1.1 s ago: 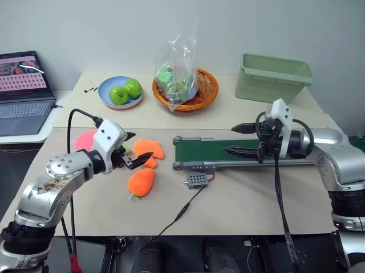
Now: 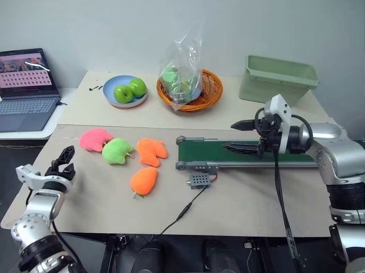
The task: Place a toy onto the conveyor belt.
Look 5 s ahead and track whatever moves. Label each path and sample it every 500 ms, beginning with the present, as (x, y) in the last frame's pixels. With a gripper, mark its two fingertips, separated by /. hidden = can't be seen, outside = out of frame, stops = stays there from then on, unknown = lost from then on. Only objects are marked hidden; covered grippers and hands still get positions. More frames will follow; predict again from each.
pink plush toy: (94, 141) (94, 141) (94, 139) (89, 140) (88, 140) (93, 139) (95, 138) (92, 138) (84, 131) (87, 108) (130, 123)
left gripper: (73, 146)/(73, 164) (82, 139)/(86, 156) (85, 132)/(89, 148) (76, 140)/(79, 147) (72, 142)/(74, 147) (75, 138)/(82, 151) (83, 136)/(90, 152) (89, 133)/(94, 148) (83, 133)/(86, 138) (88, 115)/(90, 119) (127, 125)/(129, 129)
right gripper: (230, 127)/(222, 146) (236, 125)/(227, 145) (239, 124)/(230, 144) (241, 122)/(230, 142) (242, 121)/(231, 141) (242, 122)/(231, 141) (243, 122)/(232, 142) (243, 123)/(232, 143) (242, 124)/(232, 144) (240, 126)/(230, 145) (243, 124)/(232, 143)

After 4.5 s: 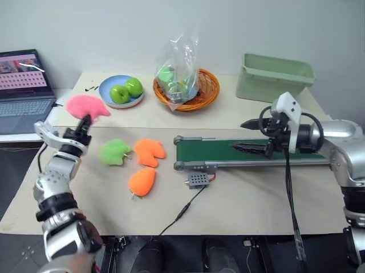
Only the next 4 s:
pink plush toy: (87, 108) (130, 123) (173, 138) (196, 145) (210, 145) (238, 145) (268, 144) (298, 145) (328, 147)
left gripper: (88, 115)/(90, 119) (127, 125)/(129, 129) (166, 135)/(167, 140) (183, 138)/(183, 144) (184, 135)/(181, 146) (176, 131)/(178, 152) (163, 130)/(175, 151) (155, 124)/(169, 144) (147, 118)/(163, 137)
right gripper: (240, 126)/(230, 145) (243, 124)/(232, 143) (246, 122)/(235, 140) (249, 121)/(236, 139) (252, 122)/(238, 139) (254, 124)/(241, 144) (256, 127)/(246, 148) (252, 122)/(242, 143) (248, 118)/(238, 138)

